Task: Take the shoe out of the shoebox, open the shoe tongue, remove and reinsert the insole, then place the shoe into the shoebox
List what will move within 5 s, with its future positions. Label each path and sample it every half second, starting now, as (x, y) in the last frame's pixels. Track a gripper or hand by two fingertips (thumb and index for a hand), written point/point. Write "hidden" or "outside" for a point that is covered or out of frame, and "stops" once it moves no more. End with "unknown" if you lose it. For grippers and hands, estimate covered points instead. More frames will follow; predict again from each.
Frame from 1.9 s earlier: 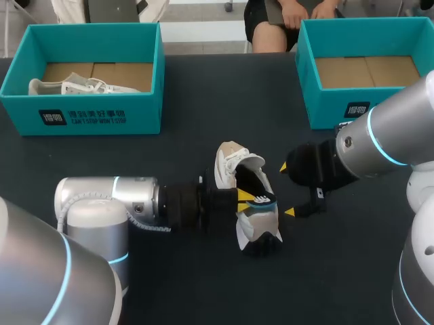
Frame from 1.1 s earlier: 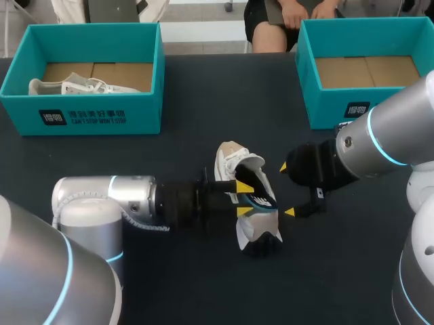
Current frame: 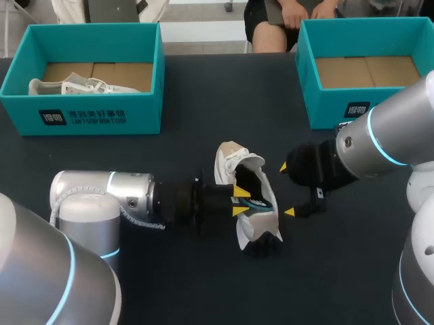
robot's left gripper: (249, 200)/(249, 207) (246, 189)/(246, 208) (240, 183)/(236, 209) (249, 165)/(232, 201) (250, 164)/(231, 199) (249, 168)/(229, 202) (247, 163)/(220, 190) (247, 165)/(237, 169) (242, 169)/(241, 169) (246, 178)/(245, 178) (255, 198)/(254, 199)
robot's right gripper: (289, 213)/(284, 177) (289, 213)/(284, 177) (289, 213)/(284, 177) (289, 214)/(284, 178) (314, 190)/(306, 154) (350, 159)/(337, 124) (364, 141)/(351, 105) stops

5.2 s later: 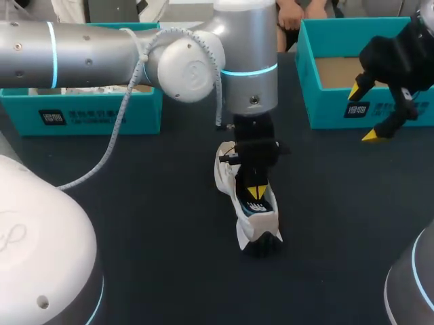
hand on the right: (305, 18)/(310, 25) (307, 18)/(312, 25) (307, 18)/(312, 25) (308, 17)/(313, 24) (309, 16)/(314, 22) (310, 16)/(315, 21) (311, 16)/(316, 21) (311, 16)/(317, 21) (313, 16)/(318, 22) (308, 18)/(314, 24) (309, 18)/(313, 25)
robot's left gripper: (257, 199)/(256, 199) (259, 202)/(258, 202) (256, 210)/(255, 210) (260, 211)/(259, 211) (247, 216)/(247, 216) (256, 228)/(256, 228) (259, 215)/(258, 216) (262, 226)/(261, 227) (253, 211)/(252, 211) (257, 209)/(256, 210) (256, 189)/(247, 194)

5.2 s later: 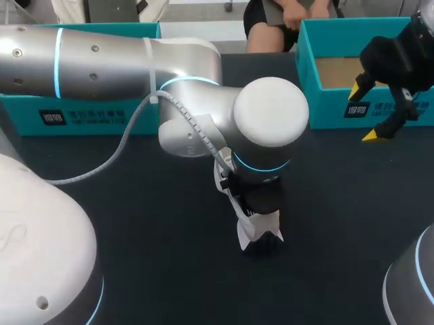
robot's left gripper: (260, 187)/(241, 195) (267, 187)/(231, 195) (263, 169)/(228, 181) (253, 180)/(239, 185) (255, 187)/(243, 191) (260, 191)/(247, 196) (255, 168)/(235, 189) (256, 162)/(243, 194) (249, 180)/(254, 217) (256, 203)/(269, 240) (259, 214)/(274, 249)

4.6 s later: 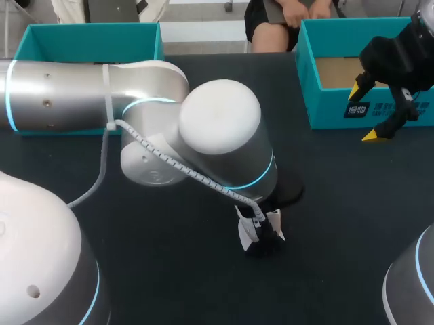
white and beige sneaker: (249, 198) (249, 198) (249, 198) (251, 184) (252, 163) (243, 140) (237, 135) (188, 109) (140, 82) (119, 70) (102, 56)
robot's left gripper: (258, 204)/(271, 240) (259, 216)/(274, 250) (262, 228)/(274, 252) (267, 243)/(270, 249) (260, 216)/(261, 222) (247, 187)/(248, 194) (242, 186)/(242, 193) (200, 135)/(200, 140) (148, 110)/(149, 116) (123, 106)/(124, 110) (101, 88)/(101, 92)

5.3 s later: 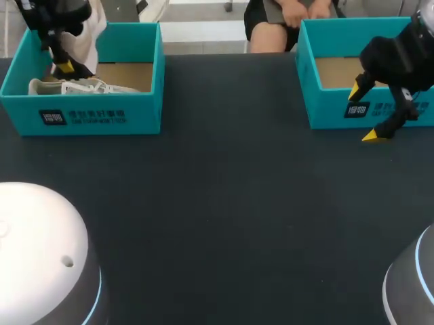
white and beige sneaker: (78, 36) (64, 25) (49, 14) (39, 6) (46, 9) (53, 14) (61, 20) (68, 26) (66, 28) (69, 30) (80, 41)
black insole with blue edge: hidden hidden hidden hidden hidden hidden hidden (60, 24) (57, 26) (61, 29) (72, 40)
robot's left gripper: (71, 69)/(69, 74) (27, 35)/(25, 39) (22, 25)/(21, 28) (23, 27)/(21, 30) (27, 28)/(25, 31) (14, 30)/(9, 33) (11, 27)/(4, 28) (10, 27)/(3, 26) (4, 26)/outside (14, 33)/(7, 32) (32, 47)/(25, 46)

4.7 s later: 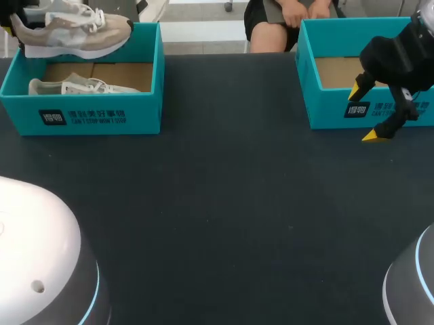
white and beige sneaker: (73, 32) (85, 46) (97, 60) (99, 63) (101, 66) stops
black insole with blue edge: (65, 32) (77, 46) (89, 60) (92, 64) (94, 68) stops
robot's left gripper: (21, 38)/(14, 38) (37, 54)/(31, 53) (48, 67)/(43, 67) (55, 77)/(49, 77) (59, 75)/(46, 75) (66, 65)/(43, 64) (62, 56)/(37, 56) (61, 61)/(30, 61) (46, 73)/(20, 74) (40, 88)/(18, 89) (48, 98)/(22, 99)

